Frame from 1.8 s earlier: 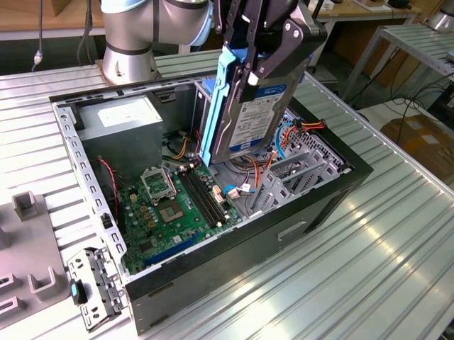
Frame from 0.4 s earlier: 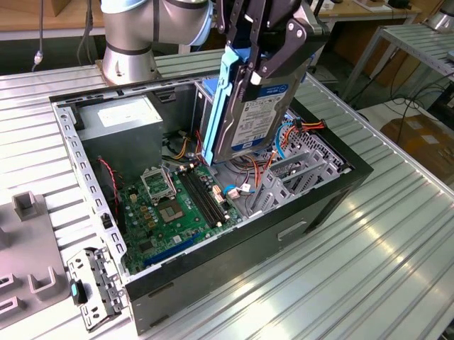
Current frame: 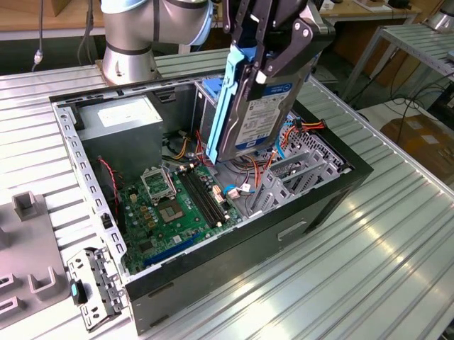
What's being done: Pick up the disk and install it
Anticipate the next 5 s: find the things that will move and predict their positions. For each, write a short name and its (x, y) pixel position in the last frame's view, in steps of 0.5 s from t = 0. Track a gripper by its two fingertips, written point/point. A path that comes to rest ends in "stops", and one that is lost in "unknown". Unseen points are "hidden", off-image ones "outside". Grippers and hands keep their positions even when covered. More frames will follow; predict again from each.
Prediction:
hard disk in blue caddy: (260, 104) (266, 103) (274, 101) (283, 99) (289, 102) (295, 105) (301, 107) (303, 109) (306, 110) (309, 111) (312, 112)
gripper: (239, 82)/(252, 97) (246, 80)/(260, 95) (256, 78)/(270, 92) (264, 77)/(278, 90) (266, 78)/(280, 91) (273, 84)/(287, 98) (287, 84)/(301, 98) (297, 85)/(311, 99) (302, 85)/(316, 99) stops

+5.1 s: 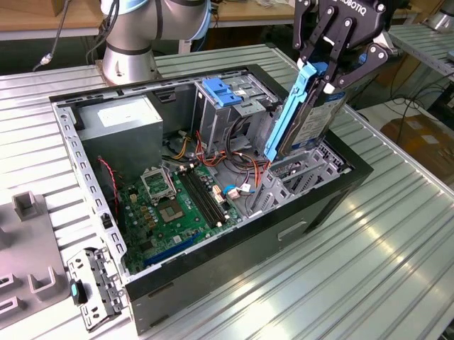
hard disk in blue caddy: (312, 113) (315, 115) (316, 122) (315, 126) (314, 129) (314, 131) (313, 132) (313, 133) (313, 135) stops
gripper: (302, 90)/(316, 103) (304, 92)/(318, 105) (306, 99)/(320, 112) (307, 102)/(320, 115) (305, 107)/(318, 120) (305, 108)/(318, 120) (305, 109)/(318, 121) (305, 110)/(318, 123) (305, 113)/(317, 125) (304, 115)/(316, 127) (303, 116)/(315, 129)

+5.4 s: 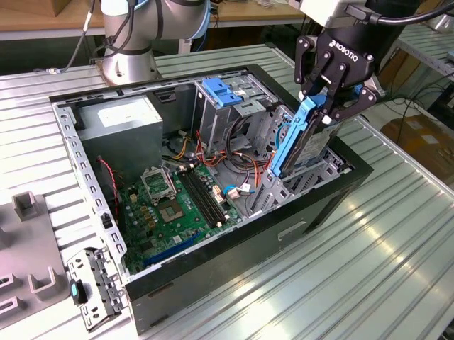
hard disk in blue caddy: (311, 137) (311, 138) (311, 139) (311, 139) (303, 152) (284, 184) stops
gripper: (303, 117)/(315, 129) (303, 117)/(315, 129) (302, 118)/(314, 130) (301, 120)/(313, 132) (301, 120)/(313, 133) (298, 117)/(316, 135) (296, 122)/(314, 140) (292, 130)/(309, 148) (290, 134)/(306, 152) (287, 138)/(303, 156) (287, 139)/(303, 157)

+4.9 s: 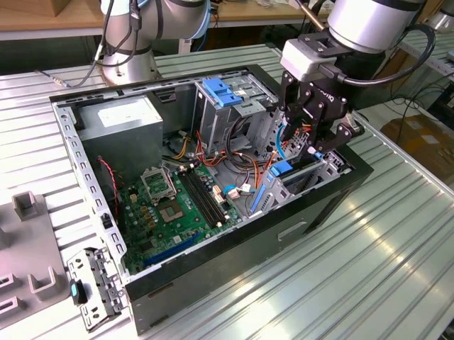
gripper: (287, 139)/(303, 157) (291, 144)/(299, 153) (294, 148)/(295, 148) (294, 148)/(295, 149) (294, 149)/(295, 149) (295, 148)/(295, 149) (302, 146)/(302, 146) (312, 141)/(313, 142) (319, 139)/(319, 139) stops

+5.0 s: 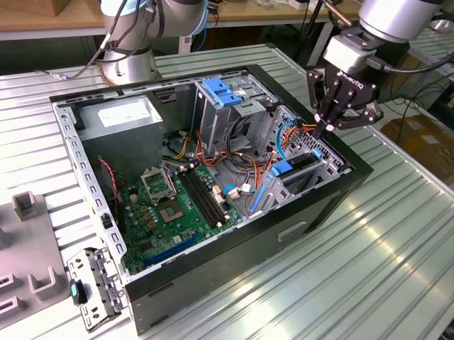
gripper: (318, 136)/(319, 136) (319, 132)/(319, 132) (319, 132)/(319, 132) (319, 132)/(319, 133) (321, 131)/(321, 132) (326, 128)/(327, 129) (330, 126)/(331, 126) (333, 125)/(333, 125) (333, 125)/(333, 125) (332, 123)/(333, 124) (324, 118)/(331, 120)

